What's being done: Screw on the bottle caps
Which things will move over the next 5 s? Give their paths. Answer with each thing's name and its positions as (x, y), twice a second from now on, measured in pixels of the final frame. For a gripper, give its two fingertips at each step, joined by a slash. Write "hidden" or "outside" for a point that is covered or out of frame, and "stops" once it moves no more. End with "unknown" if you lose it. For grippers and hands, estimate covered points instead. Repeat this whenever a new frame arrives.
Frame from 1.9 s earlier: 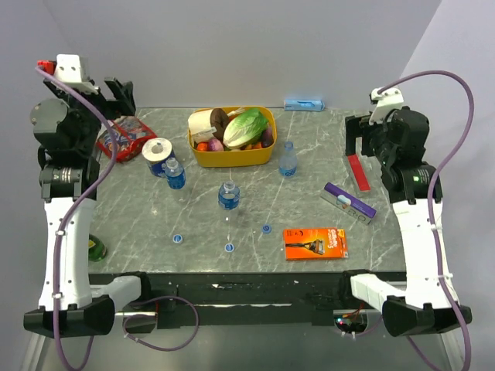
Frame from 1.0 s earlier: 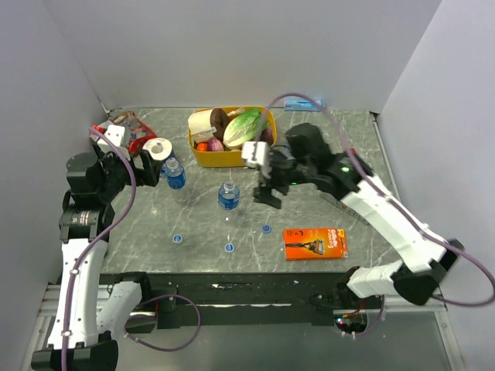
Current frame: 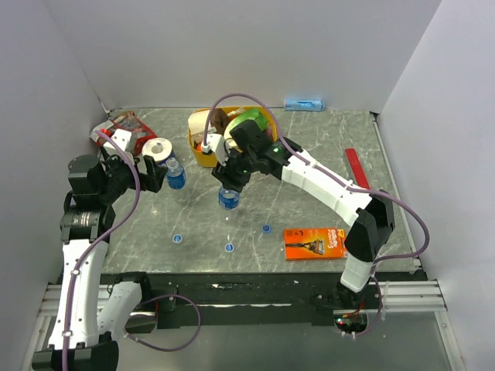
clear water bottle with blue label: (229, 202) (233, 201) (238, 177) (238, 176) (236, 175) (235, 175) (211, 164) (185, 156) (170, 153) stops
robot's left gripper: (140, 159)/(167, 168) (165, 163)/(185, 176) (207, 171)/(219, 192) (223, 170)/(233, 192) (234, 178)/(241, 201) (237, 180)/(241, 196) (218, 171)/(227, 187) (176, 150)/(191, 161) (171, 156)/(186, 166) stops
robot's right gripper: (225, 187)/(230, 174) (228, 187)/(230, 181) (242, 153)/(244, 146) (237, 159)/(238, 151) (236, 155)/(237, 148) (234, 155)/(235, 148) (265, 161)/(272, 136) (246, 238)/(234, 224) (235, 246)/(222, 238) (236, 250)/(224, 244) (234, 253)/(225, 247)

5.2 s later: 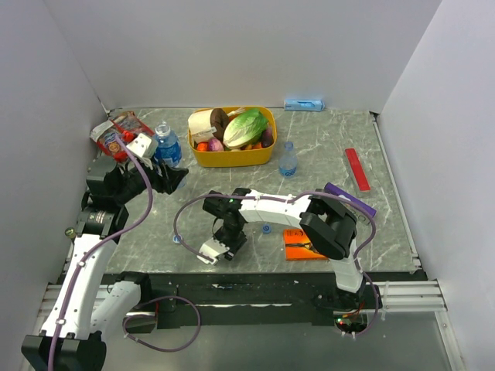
clear water bottle with blue label: (170, 155) (171, 156) (181, 159) (223, 178) (228, 214) (226, 211) (224, 208) (223, 205) (222, 199) (220, 197) (222, 202)
robot's left gripper: (173, 159)/(187, 169) (173, 160)/(188, 170) (180, 161)/(193, 172) (228, 183)/(233, 200) (230, 205)/(232, 224) (228, 201)/(230, 221) (228, 200)/(230, 219) (225, 195)/(230, 214) (220, 192)/(227, 209) (222, 189)/(231, 206) (225, 194)/(233, 211)
robot's right gripper: (233, 253)/(224, 247) (235, 253)/(227, 248) (237, 246)/(231, 241) (279, 179)/(277, 169) (263, 208)/(258, 199) (256, 211)/(251, 202) (252, 211)/(248, 202) (246, 200)/(244, 190) (240, 192)/(240, 183) (241, 202)/(242, 183) (257, 213)/(258, 192)

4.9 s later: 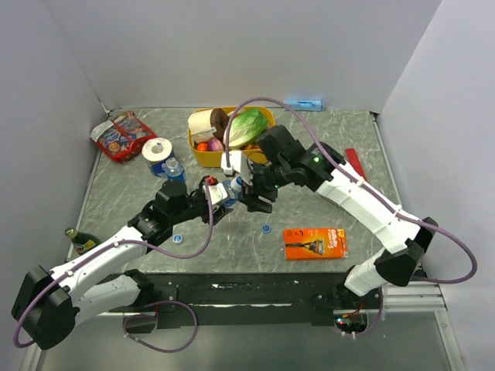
clear water bottle with blue label: (221, 198) (224, 218) (221, 221) (220, 220) (220, 218) (220, 217) (220, 217) (220, 217) (223, 201) (225, 189) (227, 185)
blue and white bottle cap: (237, 182) (242, 207) (238, 212) hidden hidden hidden hidden hidden (236, 177) (254, 212) (305, 285)
robot's left gripper: (225, 192)/(233, 209) (225, 212)/(229, 230) (226, 216)/(230, 234) (227, 213)/(230, 231) (228, 211)/(231, 230) (228, 210)/(232, 229) (228, 210)/(232, 229) (228, 211)/(232, 229) (222, 202)/(229, 219) (213, 182)/(226, 195) (222, 186)/(233, 200)
robot's right gripper: (249, 210)/(250, 188) (274, 203)/(271, 179) (263, 219)/(251, 199) (255, 220)/(242, 203) (251, 219)/(240, 205) (250, 216)/(237, 200) (252, 216)/(240, 199) (249, 215)/(241, 203) (242, 200)/(241, 191) (245, 189)/(255, 175) (276, 210)/(281, 194)

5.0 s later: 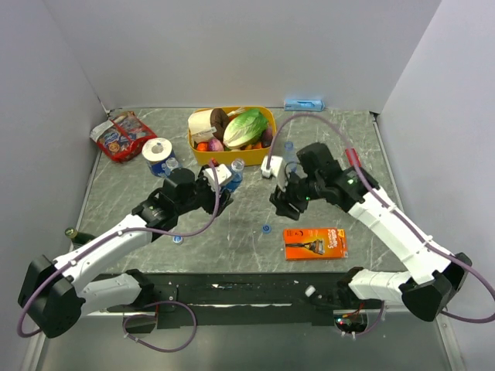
clear water bottle with blue label: (227, 185) (227, 190) (227, 191) (219, 185) (218, 184) (215, 181) (210, 174) (204, 167) (202, 167) (200, 169) (195, 170)
blue and white bottle cap: (310, 291) (298, 288) hidden hidden hidden hidden hidden (241, 226) (238, 241) (234, 256) hidden
robot's left gripper: (222, 185)/(233, 200) (222, 190)/(232, 205) (221, 192)/(231, 207) (214, 186)/(225, 201) (214, 185)/(225, 199) (210, 183)/(222, 197) (201, 174)/(214, 186) (199, 171)/(213, 183) (198, 175)/(212, 186) (194, 172)/(209, 183) (188, 170)/(203, 181)
robot's right gripper: (277, 212)/(282, 196) (298, 250)/(295, 235) (305, 293)/(297, 283) (300, 297)/(292, 286) (300, 292)/(293, 283) (283, 272)/(280, 265) (260, 222)/(260, 215) (257, 208)/(265, 189) (251, 214)/(256, 198) (242, 260)/(232, 245) (235, 264)/(225, 255)

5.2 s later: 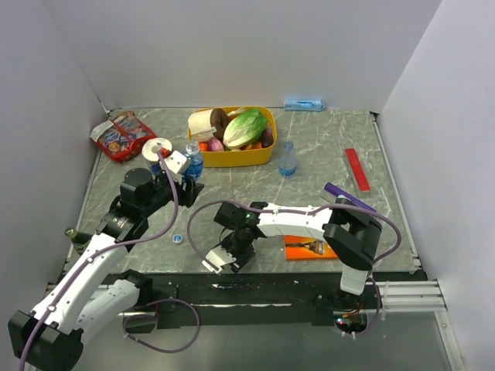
clear water bottle with blue label: (193, 171) (193, 171) (193, 172) (195, 172) (197, 174) (199, 175) (223, 208) (230, 220) (230, 218) stops
robot's left gripper: (188, 174)/(203, 185) (189, 174)/(204, 184) (189, 175)/(204, 185) (190, 176)/(204, 187) (190, 178)/(204, 188) (195, 178)/(208, 189) (228, 206)/(231, 225) (236, 211)/(237, 231) (236, 209)/(237, 229) (238, 207)/(239, 227) (231, 208)/(236, 227)
robot's right gripper: (239, 264)/(229, 255) (242, 259)/(234, 251) (240, 259)/(231, 250) (239, 260)/(231, 251) (237, 260)/(230, 254) (244, 249)/(239, 243) (266, 203)/(264, 192) (259, 223)/(255, 213) (259, 222)/(254, 213) (257, 222)/(252, 213) (251, 213)/(249, 203)

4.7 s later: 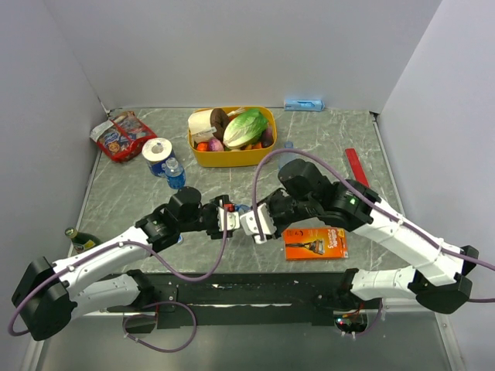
clear water bottle with blue label: (230, 217) (230, 213) (231, 213) (231, 213) (231, 216) (232, 219) (231, 219) (230, 218) (232, 209) (231, 202) (236, 209)
blue and white bottle cap: hidden hidden (239, 200) (240, 202) (246, 206) (251, 211) (248, 214) hidden (244, 196) hidden (251, 196)
robot's left gripper: (236, 208)/(238, 227) (229, 207)/(237, 224) (230, 210)/(238, 226) (231, 207)/(240, 222) (232, 206)/(241, 222) (236, 212)/(241, 231) (238, 211)/(241, 230) (238, 209)/(242, 228) (231, 203)/(239, 220) (225, 199)/(235, 213) (232, 205)/(238, 222)
robot's right gripper: (256, 220)/(252, 210) (246, 205)/(246, 195) (243, 202)/(243, 192) (243, 208)/(244, 193) (269, 216)/(270, 201) (272, 216)/(262, 194) (264, 225)/(250, 208) (255, 220)/(247, 210) (247, 201)/(246, 191) (238, 190)/(246, 177) (273, 205)/(271, 181)

